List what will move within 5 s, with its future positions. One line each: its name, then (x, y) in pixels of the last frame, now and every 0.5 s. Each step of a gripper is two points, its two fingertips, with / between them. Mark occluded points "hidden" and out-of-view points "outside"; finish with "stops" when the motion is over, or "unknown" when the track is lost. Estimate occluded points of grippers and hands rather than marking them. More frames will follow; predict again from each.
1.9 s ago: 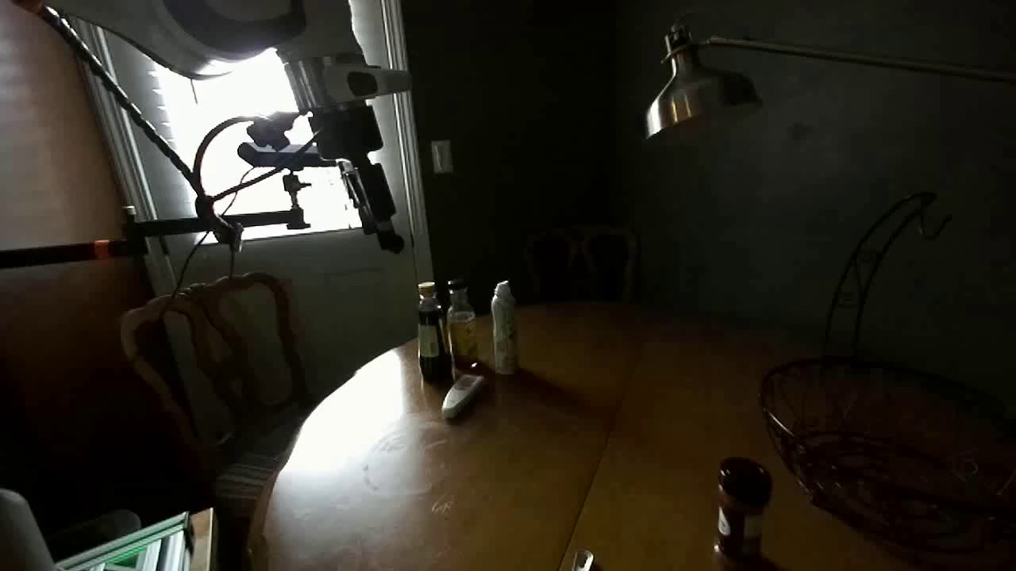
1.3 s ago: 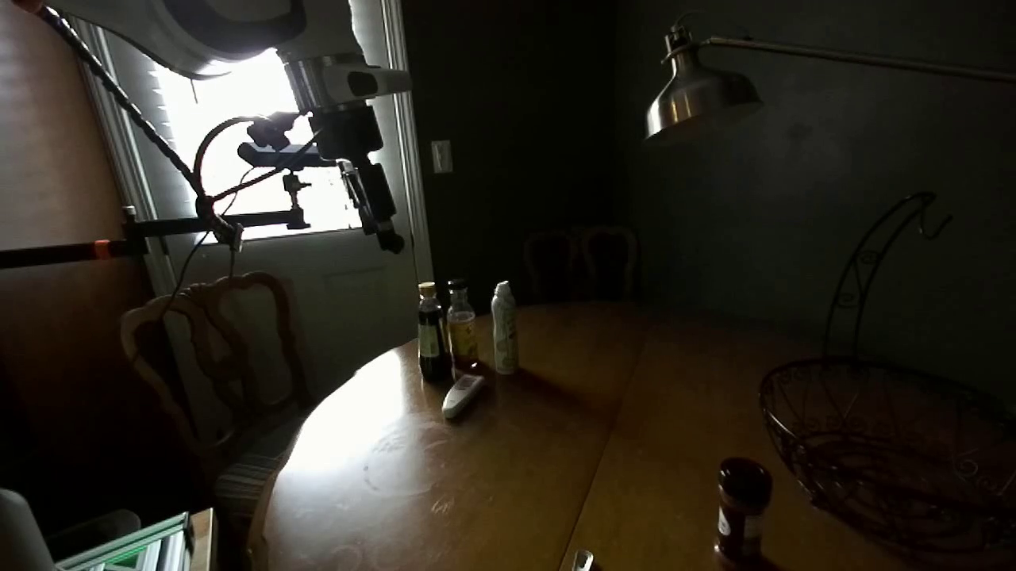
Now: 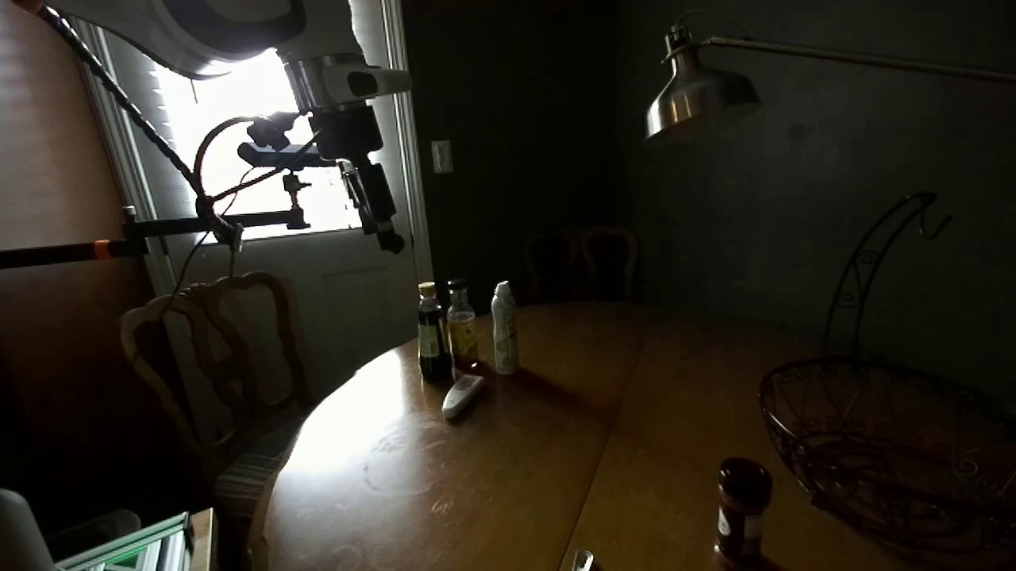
gripper: (392, 248)/(376, 235) (393, 248)/(376, 235) (423, 299)/(396, 283) (494, 390)/(450, 374) (512, 401)/(465, 387) (533, 421)/(483, 406) (575, 488)/(517, 469) (599, 550)/(533, 530) outside outside outside

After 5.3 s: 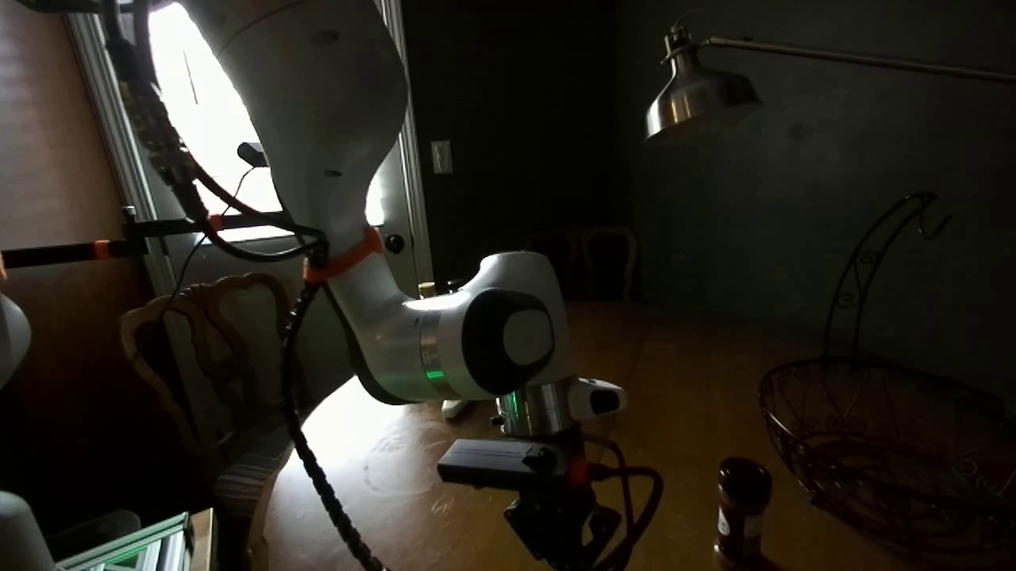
gripper: outside outside (613, 568)/(541, 564) (586, 566)/(501, 567) outside outside outside outside outside outside outside

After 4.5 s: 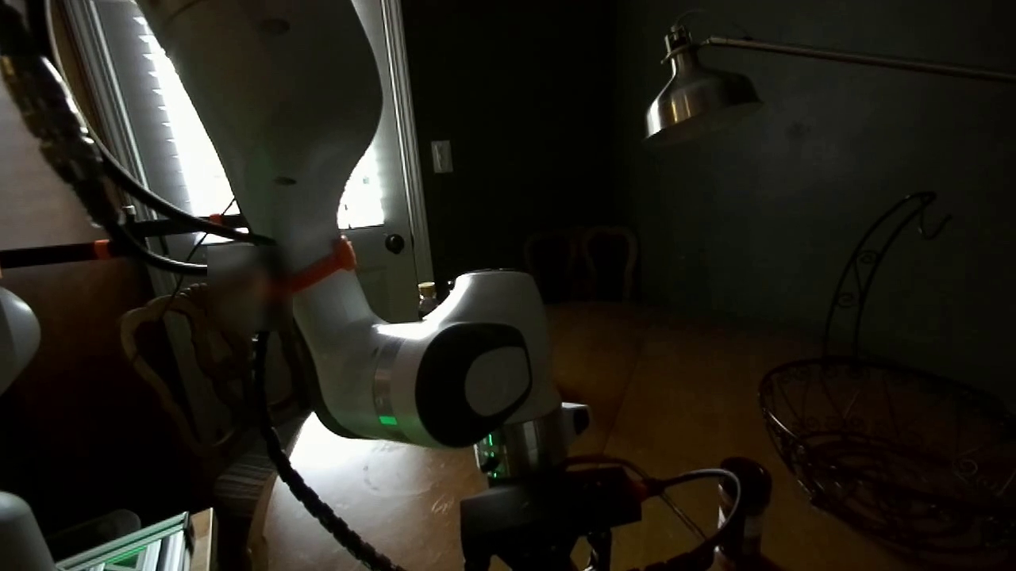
red measuring cup with metal handle: hidden (451, 531) (426, 437) (407, 375) (404, 336) (400, 263) (399, 244) (395, 242) (390, 250) (398, 262) (412, 269)
gripper: outside outside (437, 414)/(390, 407) (424, 379)/(378, 371) (422, 339)/(378, 334) (411, 255)/(375, 258) (411, 235)/(381, 245) (408, 235)/(378, 245) (391, 240)/(366, 252) (406, 261)/(382, 274) (414, 263)/(391, 276)

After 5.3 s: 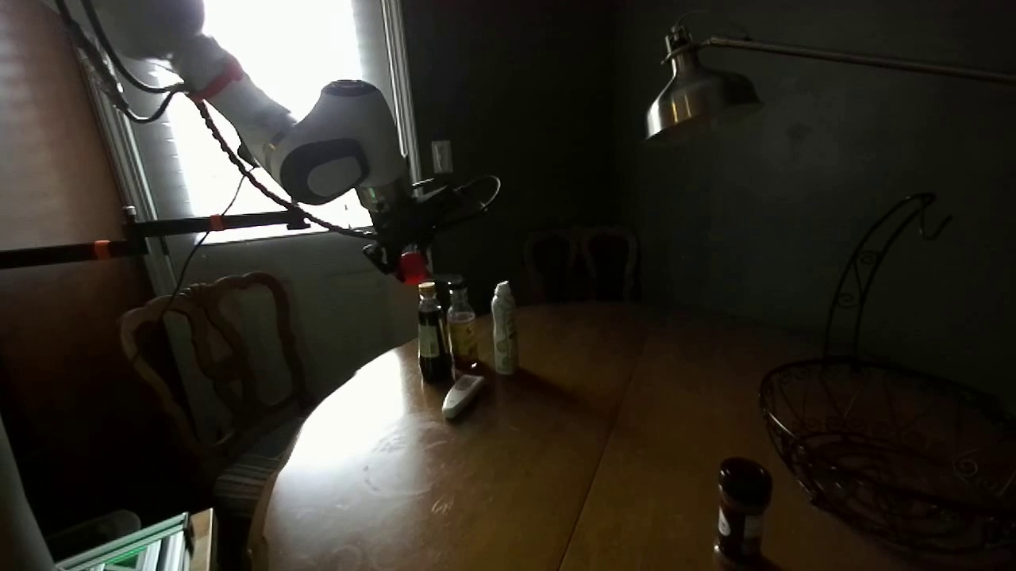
red measuring cup with metal handle: (419, 270) (427, 275) (435, 280) (447, 325) (430, 327) (416, 348) (430, 362) (440, 387) (452, 435) (454, 444) (457, 454)
gripper: (424, 263)/(404, 279) (432, 265)/(418, 284) (433, 268)/(421, 288) (450, 323)/(431, 340) (432, 318)/(410, 330) (422, 344)/(393, 350) (443, 357)/(410, 361) (455, 382)/(422, 384) (470, 440)/(434, 437) (496, 447)/(440, 431) (499, 445)/(443, 409)

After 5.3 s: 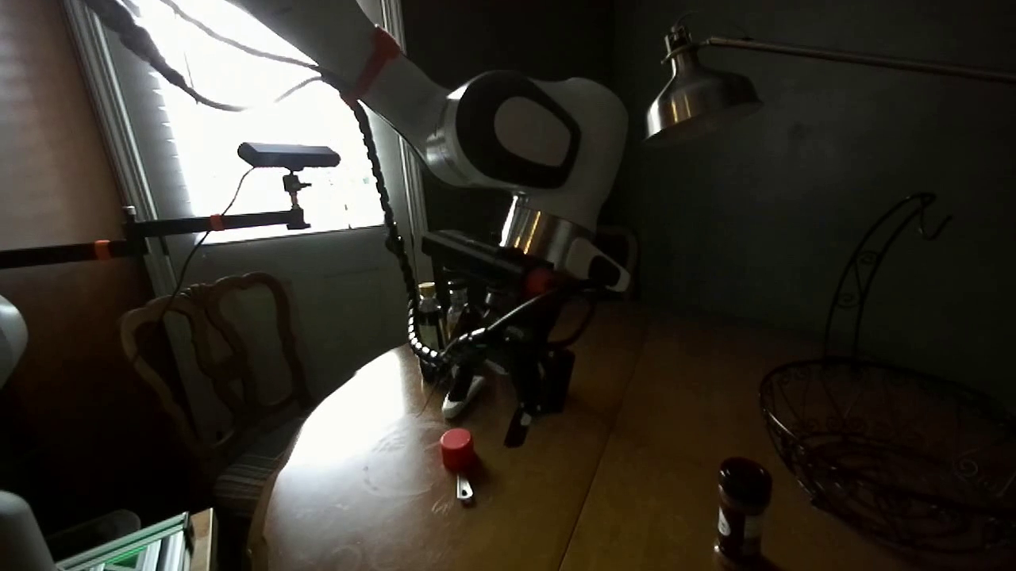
gripper: (512, 446)/(458, 405) (504, 504)/(456, 436) (394, 538)/(393, 428) outside/(218, 420) outside outside outside outside stops

